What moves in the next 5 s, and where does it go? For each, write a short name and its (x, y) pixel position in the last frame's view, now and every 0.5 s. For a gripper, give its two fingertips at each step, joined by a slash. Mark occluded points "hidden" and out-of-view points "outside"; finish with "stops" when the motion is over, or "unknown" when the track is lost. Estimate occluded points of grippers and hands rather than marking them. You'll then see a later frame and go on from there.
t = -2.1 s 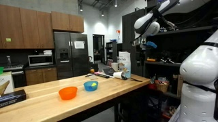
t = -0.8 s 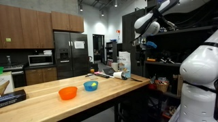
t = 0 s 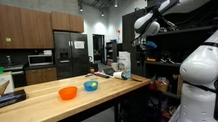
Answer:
gripper: (142, 66)/(139, 67) (142, 66)/(139, 67) (144, 65)/(145, 68) (144, 64)/(148, 67) (144, 64)/(148, 67) (144, 64)/(148, 67) (144, 64)/(148, 67) (144, 64)/(148, 67) (144, 64)/(148, 67) (142, 64)/(147, 67) (135, 64)/(143, 66)

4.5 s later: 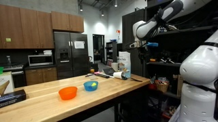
gripper: (142, 64)/(147, 67) (136, 64)/(144, 66) (130, 63)/(138, 65) (123, 63)/(132, 66) (109, 65)/(117, 67) (97, 71)/(106, 73) (94, 76)/(104, 77) (95, 81)/(105, 81) (96, 83)/(106, 83) (97, 85)/(107, 84) (99, 85)/(105, 85)

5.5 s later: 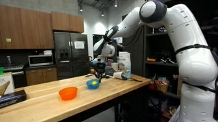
blue plastic bowl: (93, 84) (92, 84) (91, 83) (88, 82) (84, 81) (79, 81) (73, 82) (72, 79) (72, 74) (79, 69) (87, 80)
yellow lemon: (94, 83) (92, 83) (90, 83) (85, 81) (81, 81) (76, 81) (70, 82) (69, 80) (70, 76) (78, 71) (86, 83)
gripper: (100, 83)/(100, 83) (99, 83)/(100, 83) (99, 82)/(99, 82) (95, 80)/(95, 80) (92, 80)/(92, 80) (87, 80)/(88, 80) (81, 82)/(81, 82) (78, 80)/(78, 80) (75, 78)/(76, 78) (84, 68)/(85, 68) (93, 79)/(93, 79)

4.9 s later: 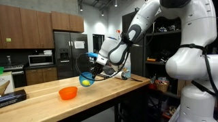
blue plastic bowl: (87, 79) (88, 81) (94, 81) (96, 79) (91, 79) (85, 81) (80, 82) (72, 84) (69, 81) (68, 79) (67, 84)
yellow lemon: (86, 83) (87, 84) (94, 85) (96, 82) (91, 82) (84, 84) (80, 85) (71, 87) (68, 85) (68, 83) (67, 89)
gripper: (92, 77)/(93, 77) (94, 80)/(94, 80) (100, 79)/(100, 79) (103, 76)/(103, 76) (98, 76)/(98, 76) (92, 78)/(92, 78) (88, 79)/(89, 79) (80, 83)/(81, 83) (75, 79)/(76, 79) (76, 77)/(77, 77) (75, 82)/(75, 82)

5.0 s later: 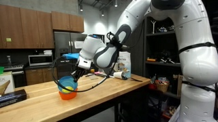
blue plastic bowl: (67, 84) (69, 79) (65, 82) (67, 80) (69, 79) (68, 76) (70, 76) (79, 74) (83, 76) (87, 78) (90, 80)
yellow lemon: (67, 89) (69, 84) (65, 87) (67, 86) (69, 85) (66, 93) (65, 93) stops
gripper: (75, 82)/(75, 82) (76, 76)/(76, 75) (72, 78)/(73, 78) (73, 73)/(74, 73) (74, 74)/(75, 74) (74, 72)/(74, 71) (75, 72)/(75, 72) (84, 70)/(84, 70) (93, 69)/(93, 69) (95, 76)/(96, 76) (95, 77)/(95, 77)

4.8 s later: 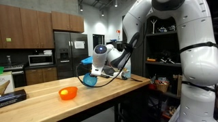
blue plastic bowl: (90, 80) (90, 80) (91, 81) (91, 82) (89, 84) (87, 86) (89, 85) (91, 84) (90, 85) stops
gripper: (95, 77)/(95, 76) (95, 77)/(96, 77) (96, 79)/(97, 79) (97, 81)/(98, 81) (96, 84)/(96, 84) (94, 86)/(94, 86) (96, 84)/(96, 84) (97, 82)/(98, 82) (97, 84)/(97, 84) (95, 86)/(95, 86) (97, 85)/(98, 85)

